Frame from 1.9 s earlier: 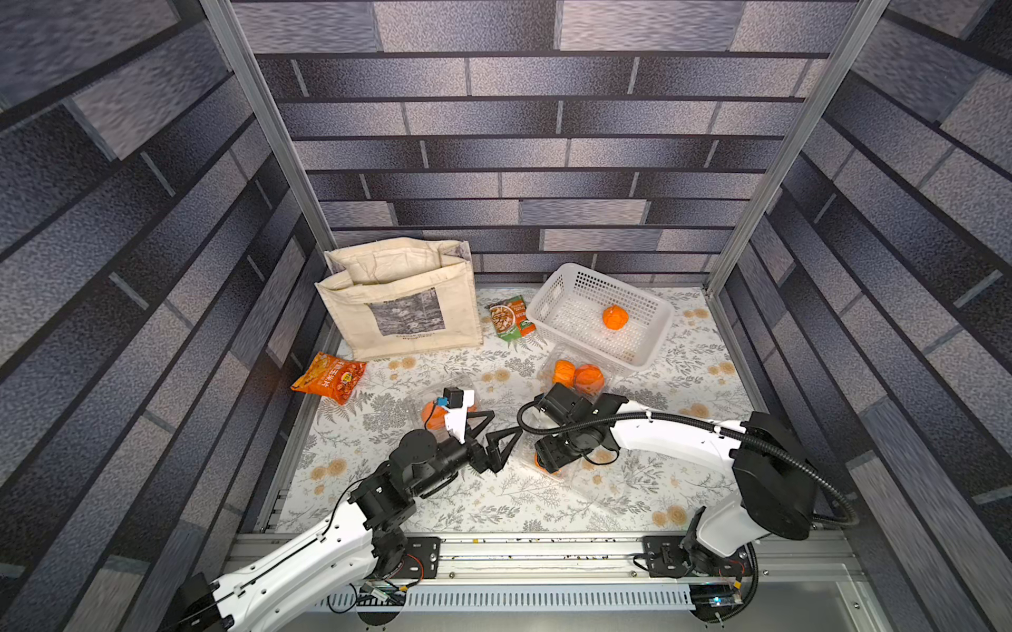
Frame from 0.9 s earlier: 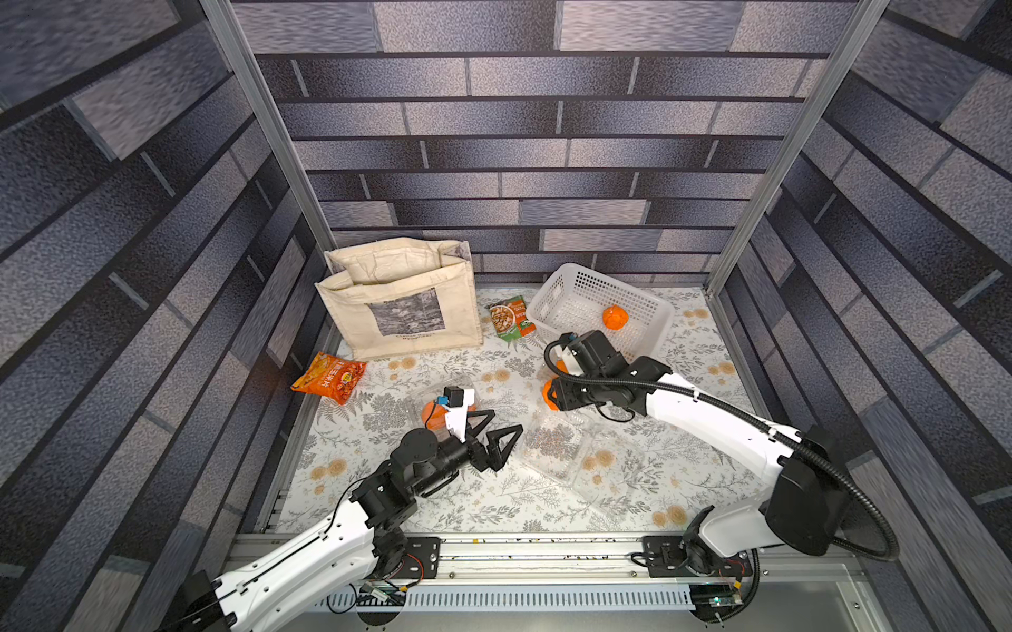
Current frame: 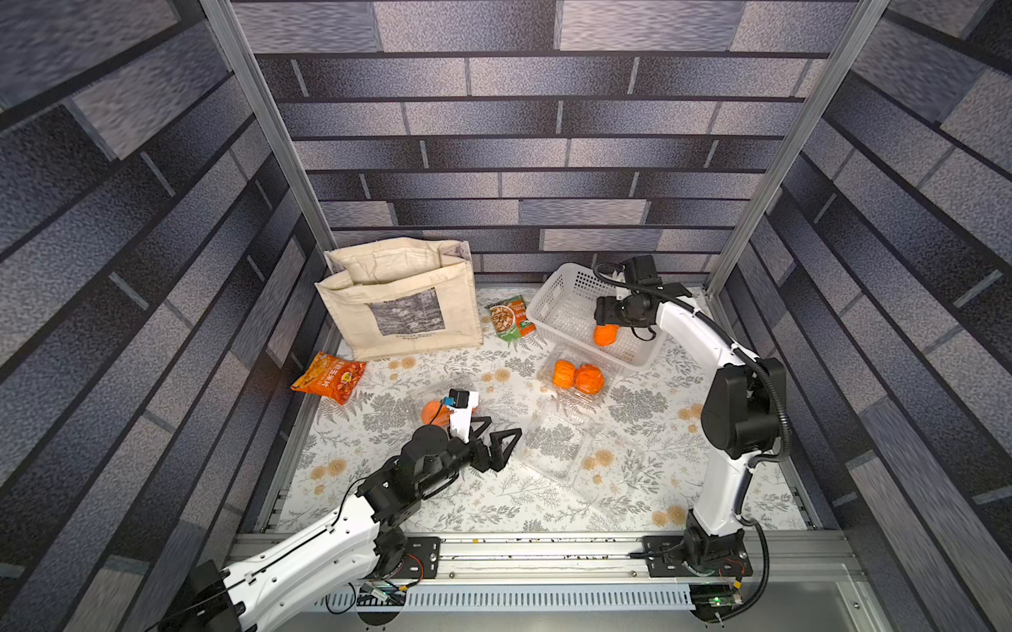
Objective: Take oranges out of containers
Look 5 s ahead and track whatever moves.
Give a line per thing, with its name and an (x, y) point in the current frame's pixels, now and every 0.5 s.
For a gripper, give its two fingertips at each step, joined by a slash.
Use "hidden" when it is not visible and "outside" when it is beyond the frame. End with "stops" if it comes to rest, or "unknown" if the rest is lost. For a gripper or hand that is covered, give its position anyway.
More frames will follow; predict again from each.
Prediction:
orange: (564, 373) (564, 373) (564, 373) (564, 373) (565, 373) hidden hidden hidden (588, 379) hidden hidden
orange: (588, 379) (588, 379) (588, 379) (588, 379) (590, 378) (607, 376) (614, 374) (613, 376) (613, 376) hidden hidden
clear plastic clamshell container: (574, 455) (574, 455) (574, 455) (576, 455) (591, 455) (637, 457) (668, 463) stops
clear plastic clamshell container: (576, 376) (576, 376) (576, 376) (576, 376) (577, 376) (594, 376) stops
left gripper: (492, 419)/(522, 431) (505, 419)/(527, 431) (518, 420)/(532, 431) (527, 418)/(536, 428) (548, 413)/(556, 422) (583, 406)/(591, 415) (606, 412)/(615, 427) (601, 413)/(612, 430) (525, 392)/(538, 396) (452, 394)/(463, 397) (449, 404)/(459, 408)
right gripper: (596, 302)/(596, 324) (599, 331)/(606, 353) (601, 360)/(616, 382) (603, 370)/(624, 395) (609, 372)/(632, 401) (618, 375)/(639, 407) (621, 377)/(642, 409) (619, 379)/(639, 409) (592, 386)/(617, 414) (538, 405)/(564, 424) (533, 406)/(555, 425)

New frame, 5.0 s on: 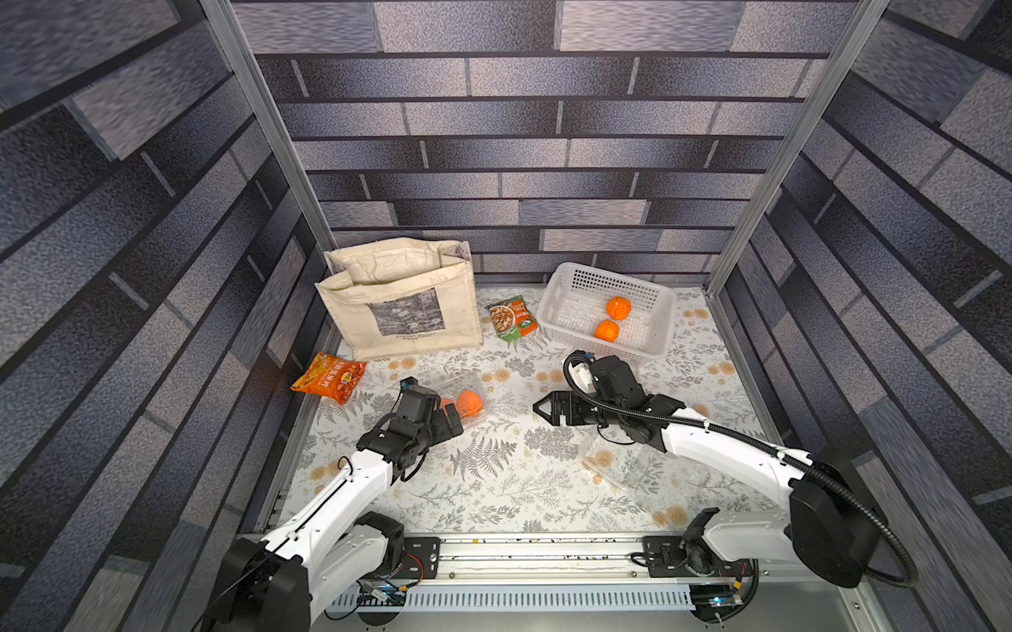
orange: (468, 403) (519, 409) (535, 419) (541, 422) (542, 428) (544, 438) (544, 439) (542, 438) (540, 436) (516, 422) (508, 420)
orange: (444, 408) (493, 409) (509, 419) (514, 421) (516, 430) (519, 445) (520, 452) (520, 452) (519, 451) (497, 442) (490, 441)
clear plastic clamshell container: (457, 406) (506, 411) (523, 418) (528, 420) (529, 429) (531, 441) (531, 447) (531, 446) (529, 445) (506, 434) (499, 434)
left gripper: (449, 404)/(459, 409) (496, 411)/(508, 414) (492, 386)/(504, 389) (495, 369)/(509, 370) (498, 377)/(512, 377) (497, 395)/(510, 394) (484, 411)/(497, 409) (489, 408)/(503, 409) (495, 411)/(511, 411) (494, 409)/(508, 409) (487, 407)/(501, 406)
right gripper: (533, 406)/(555, 425) (536, 408)/(557, 427) (544, 415)/(565, 435) (547, 434)/(569, 455) (540, 434)/(559, 454) (531, 422)/(545, 440) (524, 409)/(537, 426) (554, 446)/(572, 467) (540, 456)/(558, 475) (517, 433)/(533, 454) (523, 435)/(541, 455)

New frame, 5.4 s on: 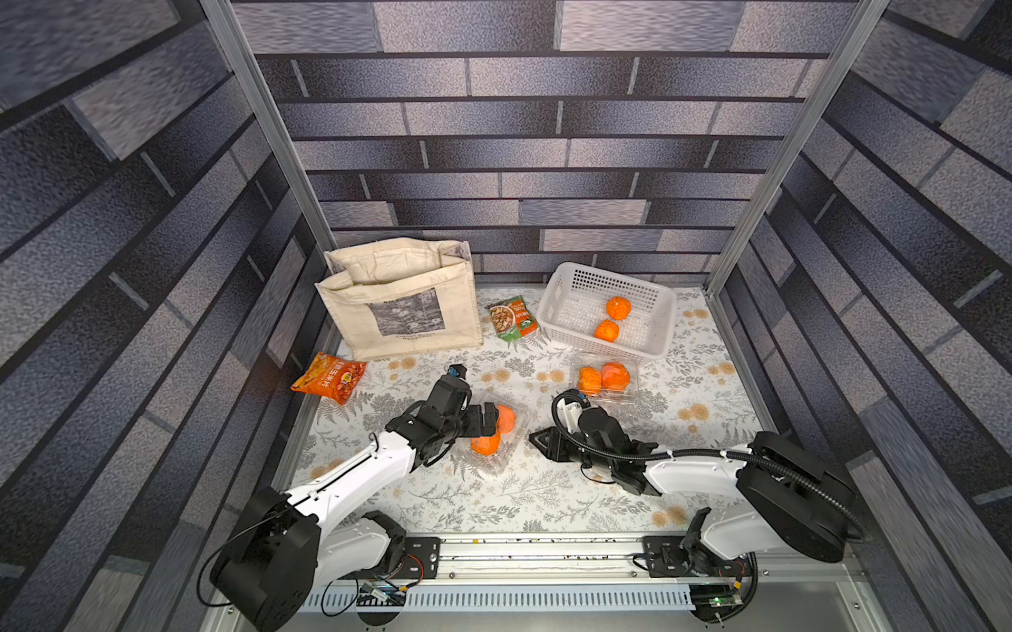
right gripper: (528, 436)/(547, 457) (522, 435)/(541, 454) (520, 434)/(539, 453) (520, 434)/(538, 452) (520, 434)/(538, 452) (518, 432)/(536, 451) (516, 430)/(534, 449) stops

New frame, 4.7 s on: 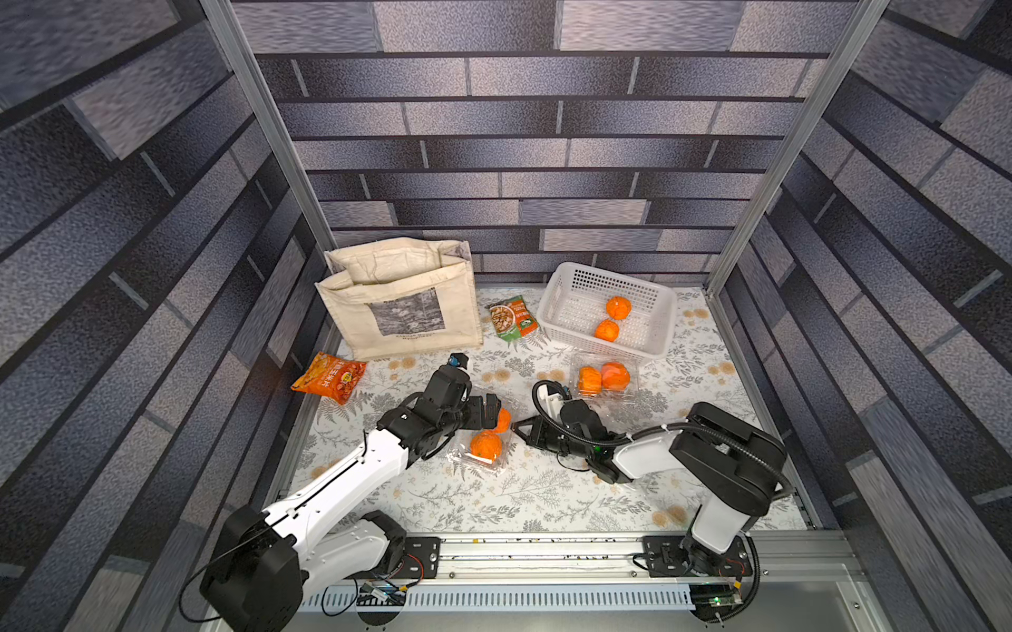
orange: (498, 419) (504, 427) hidden (502, 430) (503, 431) (502, 431) (511, 422) (543, 423) (548, 423) stops
orange: (485, 446) (500, 453) (495, 454) (495, 455) (496, 457) (499, 458) (519, 452) (544, 457) (550, 458) (550, 458) (559, 460)
clear plastic clamshell container: (489, 436) (498, 442) (496, 443) (497, 444) (498, 446) (500, 445) (507, 438) (522, 438) (526, 440) stops
left gripper: (482, 397)/(498, 395) (489, 401)/(506, 401) (512, 406)/(526, 411) (525, 405)/(536, 411) (530, 405)/(540, 410) (514, 398)/(527, 400) (478, 378)/(490, 383) (464, 387)/(483, 387) (451, 389)/(470, 384) (464, 401)/(485, 395) (471, 406)/(494, 400)
right gripper: (512, 425)/(527, 442) (520, 425)/(534, 442) (524, 425)/(535, 441) (531, 428)/(538, 445) (534, 429)/(541, 447) (532, 423)/(544, 444) (542, 423)/(553, 442) (557, 413)/(568, 434) (569, 404)/(578, 427) (558, 414)/(565, 437) (549, 421)/(557, 442)

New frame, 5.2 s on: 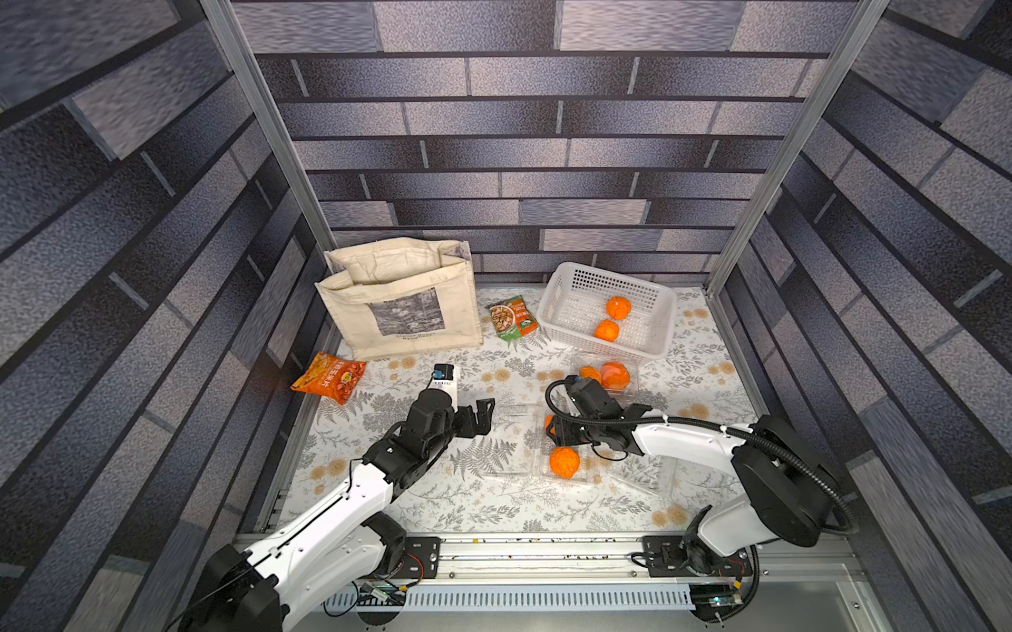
orange: (558, 427) (573, 379) (608, 321) (629, 315) (637, 325) (645, 325) stops
orange: (564, 461) (563, 457) (563, 457) (563, 457) (563, 457) (563, 457) (563, 457) (563, 459) (562, 456) (560, 429) (583, 365)
left gripper: (471, 406)/(495, 400) (476, 407)/(498, 401) (483, 411)/(505, 405) (486, 415)/(510, 409) (489, 415)/(514, 409) (495, 413)/(518, 409) (501, 412)/(525, 409) stops
right gripper: (547, 422)/(557, 442) (564, 375)/(576, 401) (596, 315)/(603, 338) (614, 294)/(616, 316) (597, 330)/(609, 352) (571, 406)/(590, 427) (558, 446)/(576, 465) (559, 448)/(572, 469) (557, 445)/(569, 467) (557, 419)/(569, 443) (580, 351)/(587, 374)

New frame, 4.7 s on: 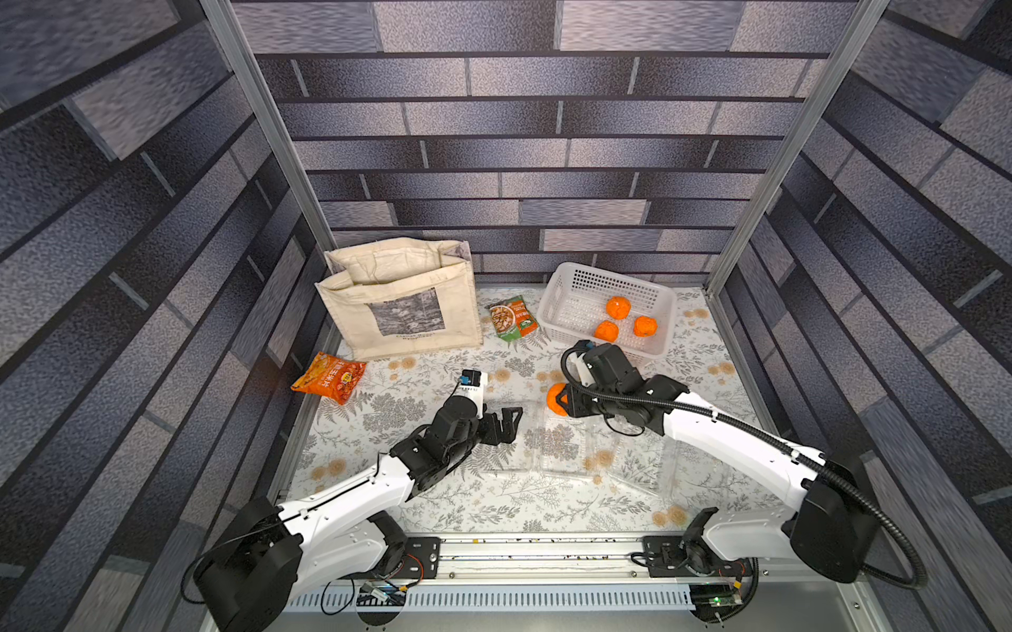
orange: (560, 398) (599, 343) (623, 314) stops
orange: hidden hidden (613, 376) (613, 376) (613, 376) (613, 376) (613, 376) (613, 376) (607, 377) (597, 385) (595, 395)
clear plastic clamshell container: (536, 439) (536, 439) (536, 439) (536, 439) (506, 429) (466, 416) (457, 414) (455, 414) (445, 414) (414, 414) (414, 414)
left gripper: (496, 414)/(522, 408) (510, 412)/(533, 411) (531, 410)/(549, 412) (549, 412)/(558, 417) (516, 405)/(524, 411) (487, 370)/(496, 374) (521, 378)/(529, 382) (555, 399)/(561, 406) (521, 410)/(530, 415) (493, 390)/(504, 393) (509, 387)/(520, 390)
right gripper: (558, 390)/(571, 416) (594, 325)/(597, 346) (617, 289)/(620, 308) (616, 325)/(625, 344) (616, 353)/(627, 372) (617, 363)/(627, 382) (614, 367)/(621, 386) (611, 368)/(616, 387) (602, 371)/(608, 390) (581, 383)/(591, 402) (569, 378)/(584, 397)

